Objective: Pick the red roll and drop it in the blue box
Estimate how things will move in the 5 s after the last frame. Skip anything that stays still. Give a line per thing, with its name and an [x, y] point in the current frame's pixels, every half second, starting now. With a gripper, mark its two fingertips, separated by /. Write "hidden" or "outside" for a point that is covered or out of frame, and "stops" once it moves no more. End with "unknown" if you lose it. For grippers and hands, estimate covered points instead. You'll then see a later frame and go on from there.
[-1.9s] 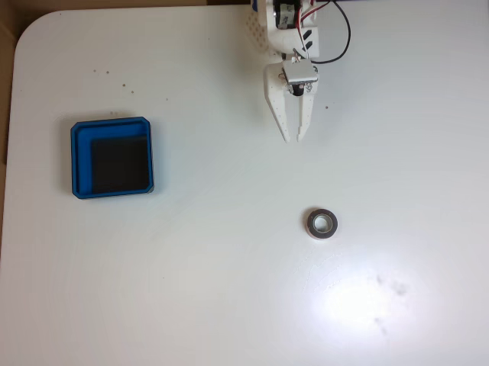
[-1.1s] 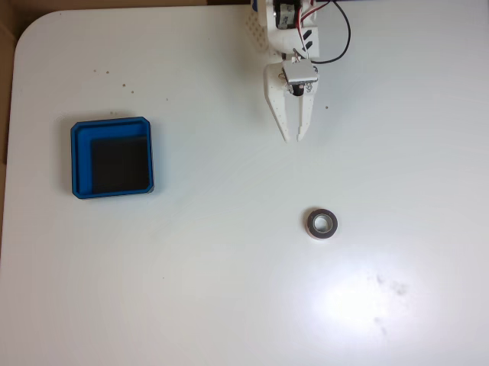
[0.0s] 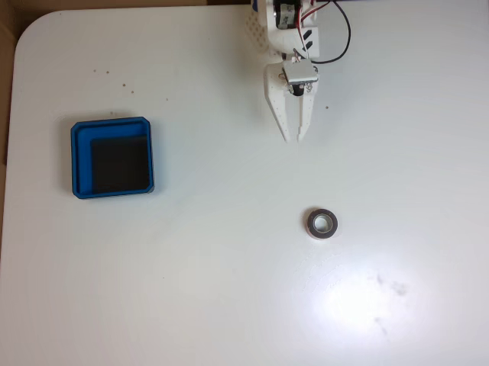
gripper: [293, 142]/[293, 142] [295, 141]/[295, 141] [307, 140]/[307, 140] [317, 169]/[317, 169] [326, 209]/[326, 209] [324, 227]/[324, 227] [320, 228]/[321, 228] [318, 234]/[329, 236] [304, 235]/[315, 238] [304, 234]/[316, 237] [303, 230]/[321, 234]

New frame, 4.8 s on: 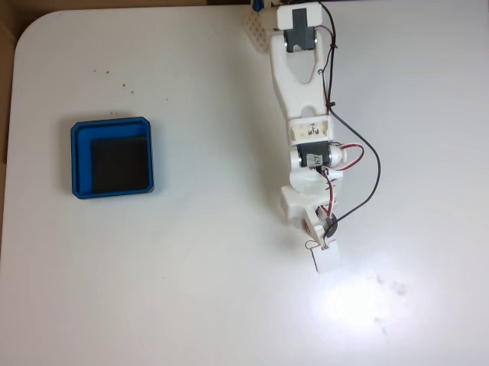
red tape roll: [322, 224] [322, 218] [320, 216] [314, 214] [298, 199] [212, 163] [133, 147] [113, 150] [111, 148] [116, 155] [117, 157]
gripper: [303, 230]/[321, 234] [302, 228]/[319, 233] [301, 227]/[318, 232] [301, 226]/[302, 226] [294, 209]/[295, 209] [191, 172]/[192, 173] [113, 142]/[113, 142] [89, 139]/[89, 139] [94, 141]/[94, 142] [94, 141]/[95, 147] [89, 128]/[90, 135]

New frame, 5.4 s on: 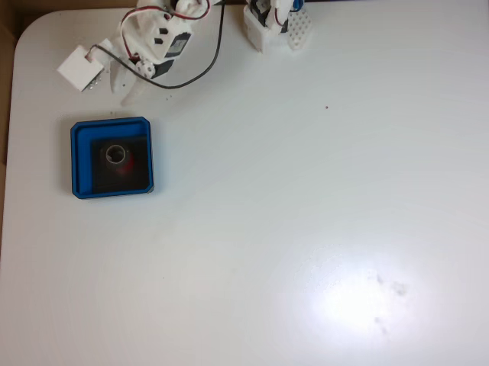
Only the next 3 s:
gripper: [109, 99]/[110, 105] [132, 91]/[134, 97] [162, 98]/[166, 102] [192, 115]/[197, 119] [263, 142]/[271, 142] [290, 143]/[296, 142] [290, 142]/[290, 142]

